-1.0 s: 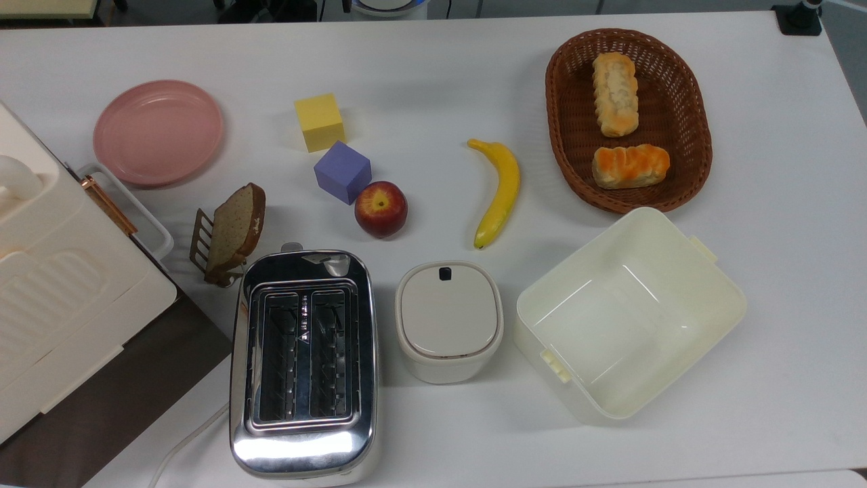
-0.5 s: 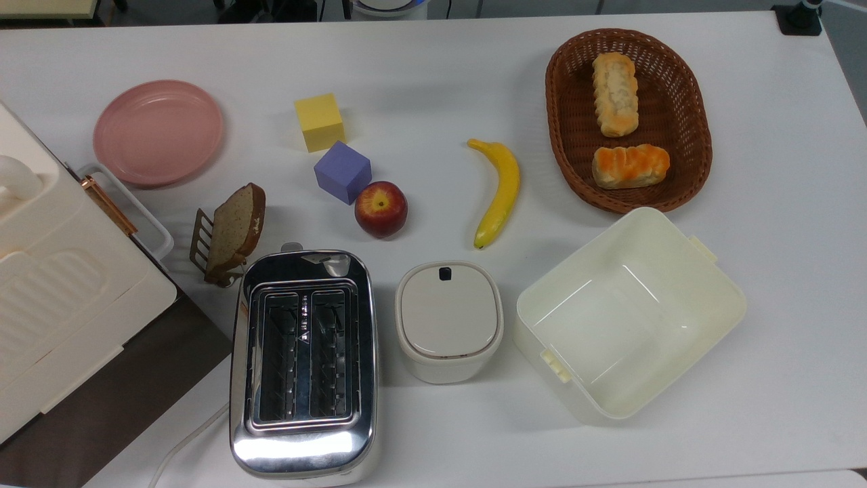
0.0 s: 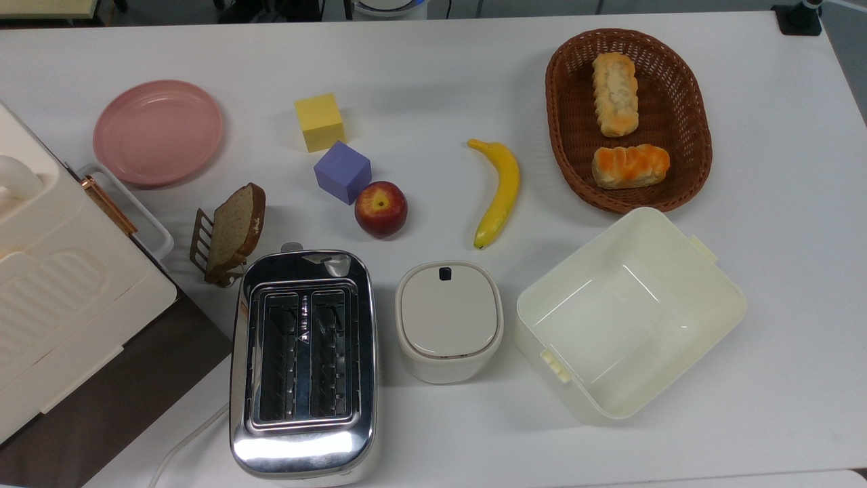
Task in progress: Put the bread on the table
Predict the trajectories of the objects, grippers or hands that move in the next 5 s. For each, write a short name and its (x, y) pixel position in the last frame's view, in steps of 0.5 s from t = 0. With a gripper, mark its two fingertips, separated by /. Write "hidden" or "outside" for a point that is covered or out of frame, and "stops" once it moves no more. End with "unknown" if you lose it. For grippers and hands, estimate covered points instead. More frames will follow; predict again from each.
long striped bread roll: (616, 95) (616, 95) (616, 95) (616, 95) (616, 95) (616, 95) (615, 96) (617, 96) (619, 90) (533, 119) (464, 142)
gripper: (278, 16)/(350, 20) (359, 24)/(431, 24) (503, 30)/(571, 29) (582, 27)/(641, 31) (590, 62)/(644, 64) (589, 88)/(642, 91) (583, 93)/(634, 97) (607, 96)/(623, 97) (616, 81)/(626, 82) (512, 112)/(525, 111) (389, 131)/(436, 130)

